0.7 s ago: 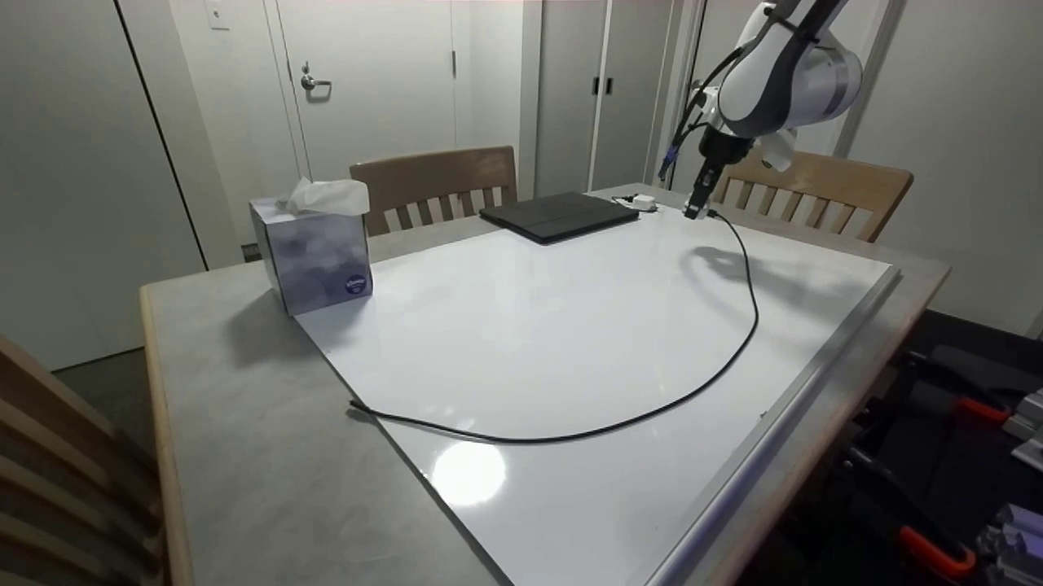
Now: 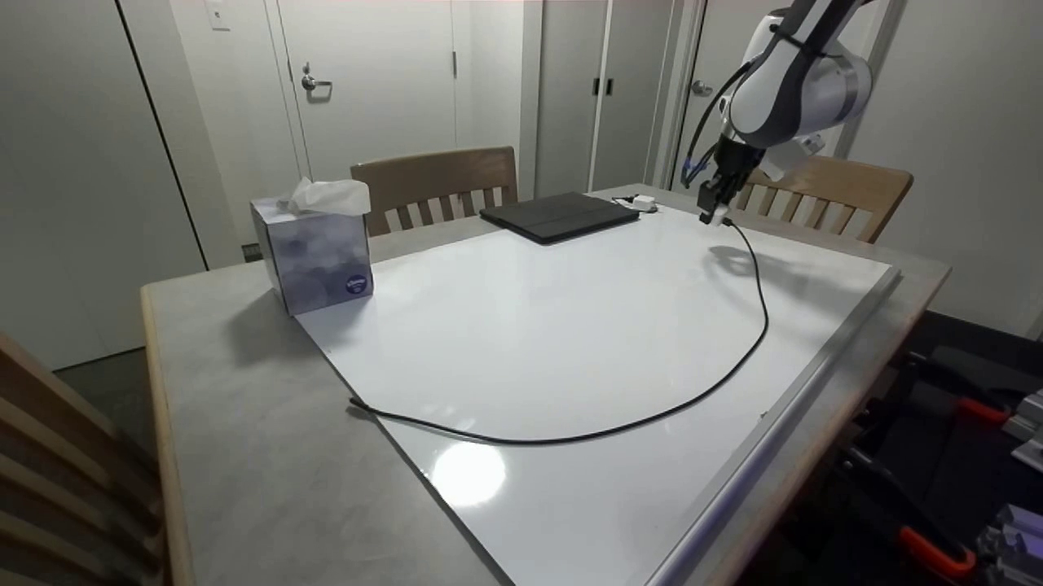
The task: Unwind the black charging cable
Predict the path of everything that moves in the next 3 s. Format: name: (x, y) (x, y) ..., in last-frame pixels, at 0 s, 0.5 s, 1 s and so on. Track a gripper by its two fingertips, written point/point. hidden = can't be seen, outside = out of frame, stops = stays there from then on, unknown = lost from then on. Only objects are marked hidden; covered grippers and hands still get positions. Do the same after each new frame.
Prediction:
gripper: (718, 211)/(705, 221) (748, 223)/(727, 228) (774, 227)/(749, 226) (783, 235)/(758, 233) (784, 236)/(759, 234) (780, 242)/(755, 240) (787, 241)/(750, 239)

